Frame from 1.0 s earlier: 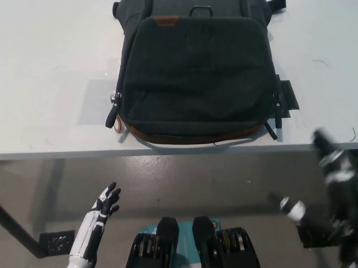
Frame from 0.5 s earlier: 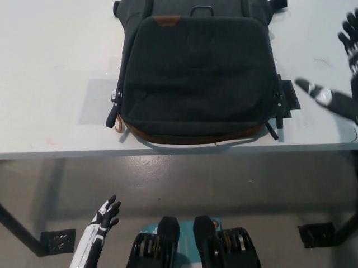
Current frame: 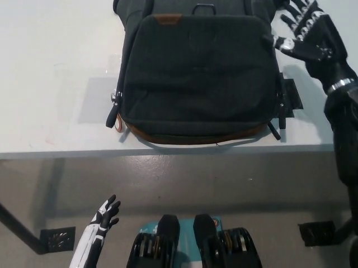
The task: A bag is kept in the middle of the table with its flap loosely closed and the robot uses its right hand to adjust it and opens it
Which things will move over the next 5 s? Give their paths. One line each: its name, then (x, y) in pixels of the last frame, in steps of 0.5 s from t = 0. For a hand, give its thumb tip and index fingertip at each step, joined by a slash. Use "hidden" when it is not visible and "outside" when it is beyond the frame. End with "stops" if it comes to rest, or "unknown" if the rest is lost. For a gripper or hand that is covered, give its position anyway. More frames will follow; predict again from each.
dark gray backpack with flap: (197, 66) (195, 67) (194, 67) (196, 66) (197, 66) (194, 76) (190, 107) stops
left robot hand: (115, 195)/(120, 202) (115, 194)/(120, 201) (116, 192)/(121, 198) (116, 186)/(121, 193) (116, 183)/(121, 190) (117, 181)/(121, 188) (112, 181)/(117, 188) (111, 175)/(117, 182) (107, 170)/(112, 176) (103, 170)/(108, 176) (102, 170)/(107, 176)
right robot hand: (263, 38)/(281, 17) (229, 48)/(239, 16) (222, 45)/(230, 12) (232, 40)/(235, 14) (242, 63)/(247, 43) (240, 158)/(233, 137) (211, 256)/(211, 193) (226, 253)/(232, 198) (249, 229)/(278, 194) (243, 233)/(268, 199) (233, 240)/(257, 203)

